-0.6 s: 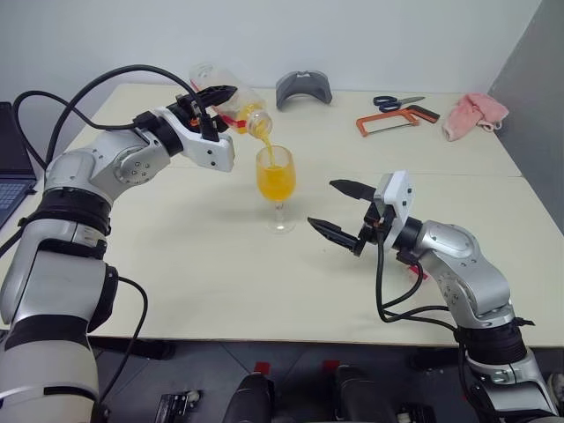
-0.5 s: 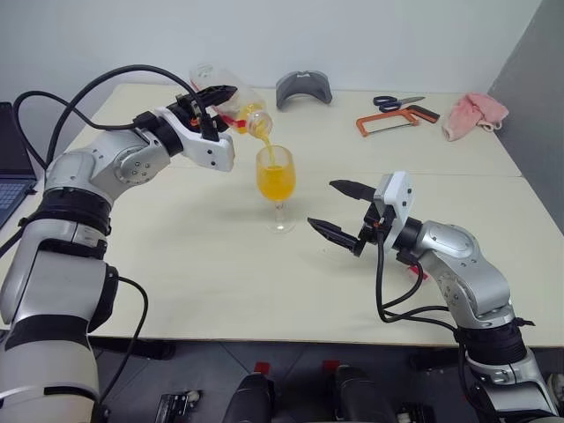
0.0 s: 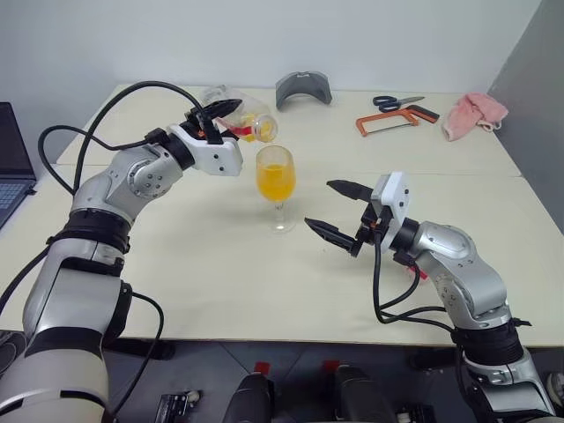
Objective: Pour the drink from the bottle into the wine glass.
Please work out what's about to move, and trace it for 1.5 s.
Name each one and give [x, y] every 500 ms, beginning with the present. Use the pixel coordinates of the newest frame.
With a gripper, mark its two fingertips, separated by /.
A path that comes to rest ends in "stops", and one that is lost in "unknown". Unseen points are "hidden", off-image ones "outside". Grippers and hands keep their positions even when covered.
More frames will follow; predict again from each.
clear plastic bottle of orange drink: [236, 113] [194, 100] [167, 178] [172, 185]
left gripper: [242, 100]/[238, 135] [208, 113]/[174, 101] [176, 174]/[144, 178] [187, 183]/[147, 180]
right gripper: [326, 183]/[305, 219] [312, 189]/[292, 228] [279, 191]/[261, 234] [279, 189]/[259, 231]

